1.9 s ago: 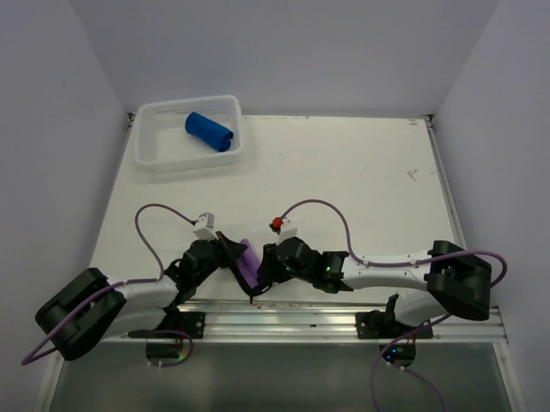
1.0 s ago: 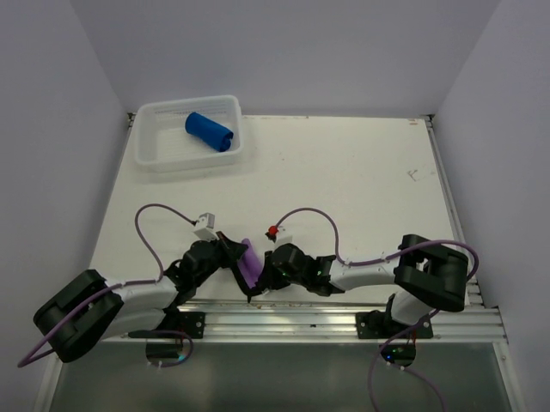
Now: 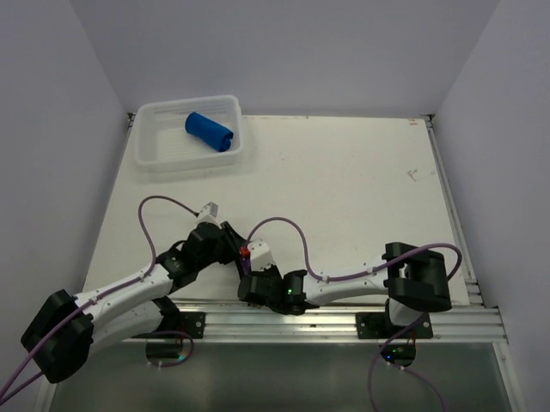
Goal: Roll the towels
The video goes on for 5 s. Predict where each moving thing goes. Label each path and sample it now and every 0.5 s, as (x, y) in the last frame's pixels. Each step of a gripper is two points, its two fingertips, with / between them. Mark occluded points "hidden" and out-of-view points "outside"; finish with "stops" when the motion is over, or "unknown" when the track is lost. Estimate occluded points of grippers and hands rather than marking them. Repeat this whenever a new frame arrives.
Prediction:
purple and black towel: (247, 270) hidden hidden (259, 261) (259, 261) (259, 261) (258, 264) (256, 264) (256, 263) (254, 261) (253, 259)
robot's left gripper: (246, 248)/(252, 245) (248, 240)/(255, 236) (258, 242)/(263, 238) (259, 251)/(263, 247) (259, 255)/(263, 253) (258, 257)/(261, 255) (253, 260)/(255, 258) (251, 261)/(253, 260) (251, 261)/(253, 260) (243, 258)/(251, 254) (237, 264)/(248, 258)
robot's right gripper: (261, 281)/(263, 280) (267, 275)/(269, 274) (272, 275)/(274, 274) (272, 274)/(274, 273) (272, 274)/(274, 273) (265, 282)/(278, 275) (269, 274)/(283, 269) (261, 278)/(273, 276) (264, 278)/(265, 277) (267, 273)/(268, 272) (265, 273)/(266, 273)

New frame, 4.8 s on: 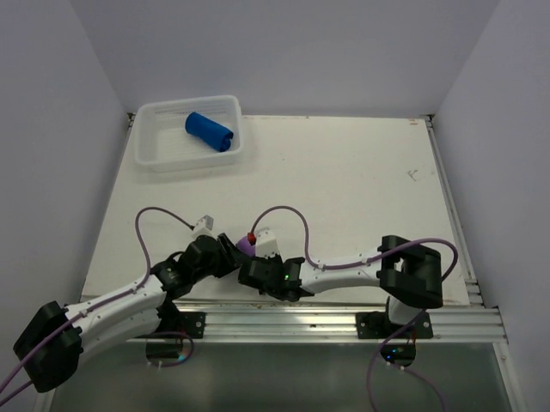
robot's left gripper: (238, 262)/(248, 257) (236, 261)/(248, 254) (239, 258)/(256, 248) (243, 259)/(257, 250) (247, 256)/(254, 252) (249, 256)/(252, 254) (247, 258)/(251, 256) (247, 258)/(251, 256) (241, 258)/(256, 249) (237, 264)/(253, 255) (244, 259)/(248, 256)
robot's right gripper: (266, 273)/(267, 273) (265, 272)/(266, 272) (265, 272)/(266, 272) (265, 272)/(266, 272) (263, 276)/(272, 272) (257, 279)/(274, 271) (254, 273)/(271, 268) (262, 275)/(265, 275) (261, 274)/(263, 273) (255, 273)/(258, 273) (251, 274)/(254, 273)

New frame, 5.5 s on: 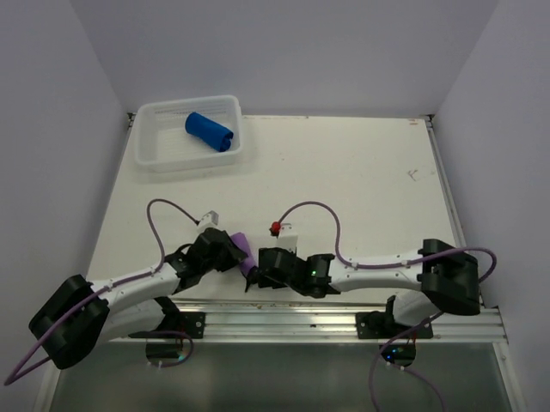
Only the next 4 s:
purple and black towel: (245, 257) (228, 205) (204, 159) (183, 129) (190, 142) stops
robot's left gripper: (242, 256)/(245, 254) (225, 207)/(229, 205) (189, 132)/(192, 130) (181, 132)/(183, 129) (185, 146)/(190, 139) (179, 151)/(191, 133) (161, 132)/(179, 113) (156, 151)/(186, 141) (173, 183)/(202, 177)
robot's right gripper: (258, 274)/(274, 272) (275, 270)/(296, 267) (285, 259)/(308, 256) (290, 244)/(313, 242) (292, 242)/(314, 242) (290, 239)/(313, 238) (290, 230)/(318, 229) (331, 185)/(361, 191) (339, 193)/(369, 199)

